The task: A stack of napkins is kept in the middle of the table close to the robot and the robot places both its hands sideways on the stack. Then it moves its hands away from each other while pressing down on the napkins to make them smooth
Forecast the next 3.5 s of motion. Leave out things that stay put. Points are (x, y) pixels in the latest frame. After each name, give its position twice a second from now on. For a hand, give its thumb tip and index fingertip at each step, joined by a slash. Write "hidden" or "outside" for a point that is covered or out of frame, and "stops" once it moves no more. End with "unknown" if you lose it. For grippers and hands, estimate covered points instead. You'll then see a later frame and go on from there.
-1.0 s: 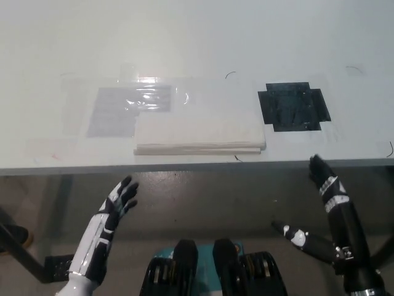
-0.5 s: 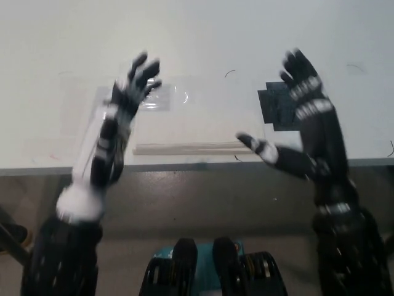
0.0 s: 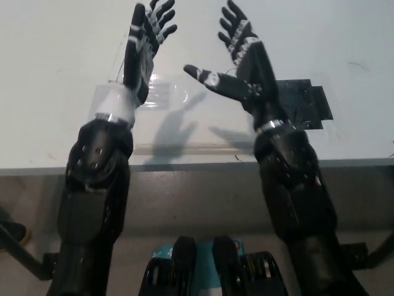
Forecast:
left robot hand: (140, 5)/(156, 0) (161, 1)/(182, 4) (172, 39)/(190, 43) (171, 75)/(187, 79) (141, 72)/(163, 77) (89, 76)/(116, 79) (77, 90)/(106, 87) (79, 161)/(106, 147)
right robot hand: (185, 68)/(230, 1) (175, 70)/(212, 26) (182, 91)/(219, 57) (185, 105)/(220, 72) (192, 105)/(226, 75) (229, 98)/(265, 73) (266, 111)/(300, 77) (294, 162)/(340, 120)

